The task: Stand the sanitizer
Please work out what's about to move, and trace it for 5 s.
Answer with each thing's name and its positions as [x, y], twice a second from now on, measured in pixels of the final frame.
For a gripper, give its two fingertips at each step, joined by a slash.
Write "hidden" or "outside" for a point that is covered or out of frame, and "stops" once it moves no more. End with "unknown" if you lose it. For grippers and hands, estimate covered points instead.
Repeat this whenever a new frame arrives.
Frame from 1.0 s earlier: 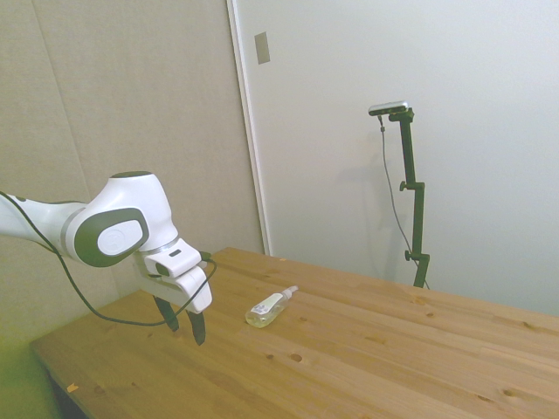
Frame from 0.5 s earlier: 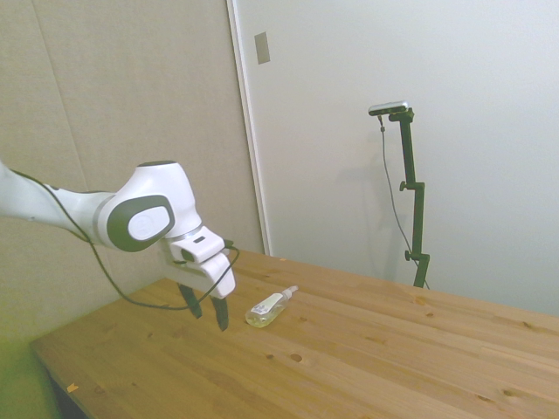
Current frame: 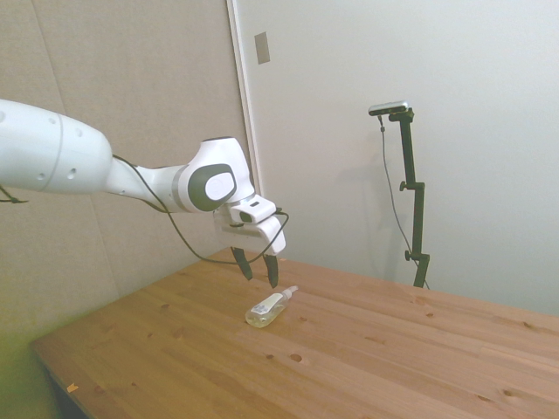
clear sanitizer pump bottle: [269, 308] [269, 308] [269, 308] [269, 308] [270, 308] [271, 309] [273, 306] [275, 299] [277, 291] [277, 287] [277, 286]
gripper: [275, 281]/[252, 275] [291, 276]/[270, 271] [302, 285]/[281, 281] [305, 293]/[285, 288] [305, 296]/[288, 290] [302, 294]/[293, 291] [300, 291]/[299, 290] [304, 274]/[304, 274] [302, 264]/[302, 264] [295, 258]/[295, 258] [286, 255]/[286, 255]

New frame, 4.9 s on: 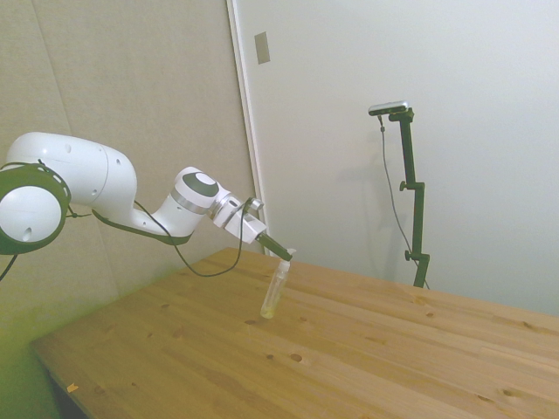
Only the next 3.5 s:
gripper: [288, 256]/[288, 256] [283, 251]/[283, 251] [283, 256]/[283, 255] [282, 253]/[282, 253] [279, 255]/[283, 252] [279, 256]/[284, 249] [271, 260]/[270, 251] [250, 272]/[241, 265]

